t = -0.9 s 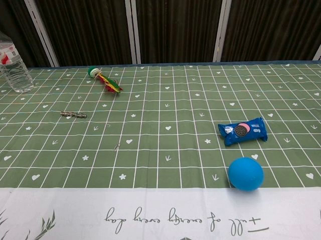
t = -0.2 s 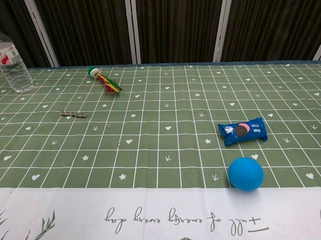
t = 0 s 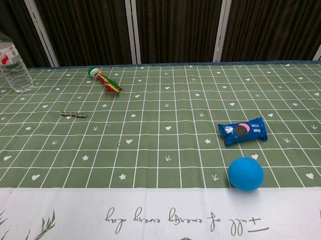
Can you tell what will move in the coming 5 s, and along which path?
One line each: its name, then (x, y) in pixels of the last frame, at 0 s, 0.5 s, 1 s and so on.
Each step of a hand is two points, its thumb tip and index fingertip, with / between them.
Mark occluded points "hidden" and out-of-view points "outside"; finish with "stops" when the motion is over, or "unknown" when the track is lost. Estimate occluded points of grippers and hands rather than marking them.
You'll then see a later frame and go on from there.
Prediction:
silver magnetic bead stick: (74, 115) (74, 115) (74, 115) (74, 115) (74, 115) (73, 115) (73, 115) (72, 116) (72, 117) (76, 115) (84, 109)
left robot hand: outside outside (60, 105)/(70, 91) (83, 112)/(89, 102) (84, 114)/(89, 106) (85, 116)/(88, 111) (85, 118)/(87, 113) (83, 118)/(84, 115) (83, 119)/(84, 116) (87, 117)/(89, 113) (94, 108)/(96, 105)

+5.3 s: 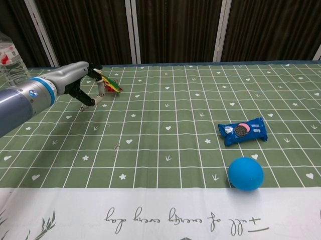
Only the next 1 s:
silver magnetic bead stick: (92, 103) (97, 106) (110, 121)
left robot hand: (101, 97)/(102, 94) (104, 97)/(105, 94) (115, 111)/(116, 107)

